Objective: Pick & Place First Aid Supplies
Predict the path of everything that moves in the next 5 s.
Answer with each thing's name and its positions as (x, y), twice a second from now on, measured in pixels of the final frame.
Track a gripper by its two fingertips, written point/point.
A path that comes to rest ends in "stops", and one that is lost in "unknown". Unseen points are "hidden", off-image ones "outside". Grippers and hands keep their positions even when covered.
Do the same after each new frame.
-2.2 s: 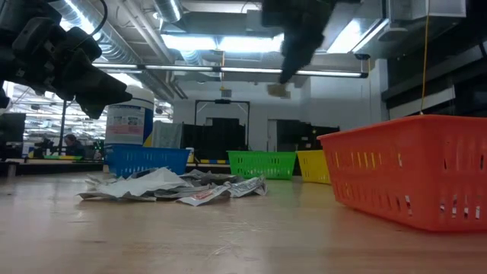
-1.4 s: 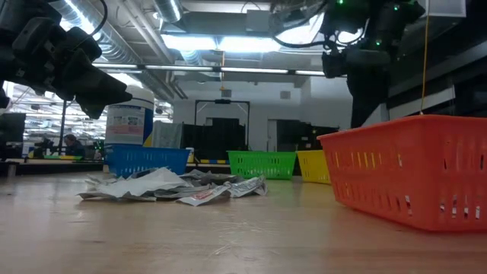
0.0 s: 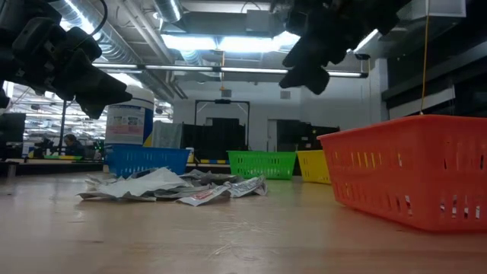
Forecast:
small white sachet: (254, 188) (254, 188) (254, 188) (253, 188) (251, 188) (248, 187) (259, 162) (268, 142) (214, 32) hidden hidden
long white printed packet: (245, 186) (245, 186) (245, 186) (248, 187) (254, 188) (260, 190) (269, 179) (271, 193) stops
small printed sachet: (227, 181) (227, 181) (227, 181) (226, 181) (225, 181) (223, 180) (227, 174) (236, 186) stops
robot's right gripper: (282, 74)/(279, 93) (265, 109)/(257, 126) (249, 161)/(239, 167) (249, 189)/(241, 189) (243, 187)/(240, 187) (243, 189)/(243, 189) (258, 163)/(258, 163) (263, 145)/(263, 145) (220, 43)/(220, 43) outside (227, 50)/(227, 50)

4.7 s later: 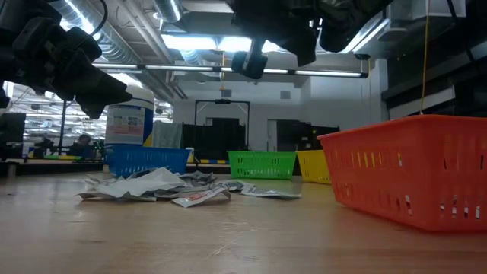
small white sachet: hidden (244, 74) (288, 109) (323, 130) hidden hidden hidden hidden hidden hidden hidden
small printed sachet: (236, 186) (236, 186) (236, 186) (236, 186) (236, 186) (236, 186) (236, 186) (236, 186) (238, 186) (240, 185) (256, 119)
robot's right gripper: (224, 4)/(224, 5) (240, 75)/(240, 75) (299, 122)/(299, 122) (328, 135)/(328, 135) (334, 134)/(334, 136) (306, 117)/(295, 118) (256, 152)/(245, 147) (239, 184)/(227, 176) (236, 196)/(230, 190) (244, 188)/(243, 188) (258, 121)/(258, 121)

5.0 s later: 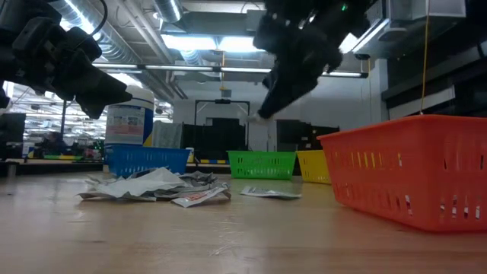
small printed sachet: (256, 119) (296, 93) (319, 118) hidden hidden hidden hidden hidden hidden hidden hidden
robot's right gripper: (258, 121)/(258, 121) (299, 99)/(299, 99) (320, 122)/(320, 123) (346, 147)/(346, 147) (330, 127)/(329, 134) (329, 106)/(320, 116) (293, 97)/(284, 108) (241, 143)/(231, 145) (240, 180)/(235, 179) (245, 185)/(244, 184) (249, 208)/(248, 206)

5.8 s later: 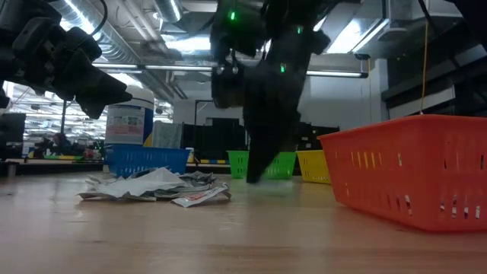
long white printed packet: (270, 185) (273, 98) (290, 20) hidden hidden (403, 35) (427, 111) (457, 205) stops
robot's right gripper: (244, 180)/(244, 180) (238, 100)/(239, 100) (284, 15)/(284, 16) outside outside outside (474, 81)/(413, 89) (423, 39)/(381, 65) (365, 59)/(354, 78) (355, 76)/(351, 83) (360, 81)/(360, 87)

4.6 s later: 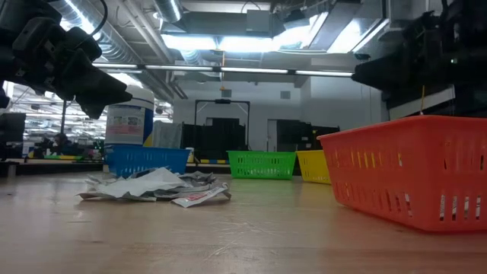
robot's left gripper: (130, 98)/(125, 90) (130, 98)/(125, 90) (130, 98)/(125, 90) (130, 98)/(125, 90) (130, 98)/(125, 90) (131, 96)/(125, 87) (129, 89)/(124, 75) (123, 80)/(111, 73) (109, 109)/(88, 107) (148, 150)/(133, 152) (152, 180)/(137, 183)
robot's right gripper: (356, 79)/(354, 86) (361, 83)/(362, 88) (374, 91)/(374, 94) stops

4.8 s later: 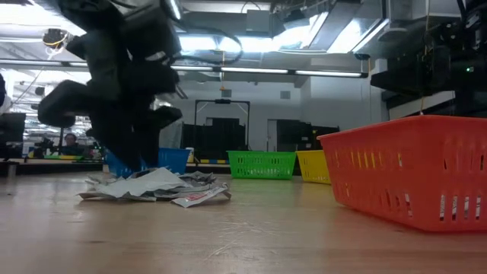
flat white wipe packet: (148, 174) (148, 174) (155, 139) (163, 104) (200, 72) (245, 74) (257, 99) (253, 125) (249, 146) (248, 147) hidden
robot's left gripper: (154, 172)/(139, 175) (149, 181)/(138, 183) (146, 173)/(146, 173) (154, 116)/(154, 116) (205, 55)/(204, 55) (242, 70)/(242, 70) (259, 99)/(259, 99) (247, 128)/(247, 128) (243, 140)/(243, 140) (244, 140)/(244, 140) (250, 137)/(256, 135)

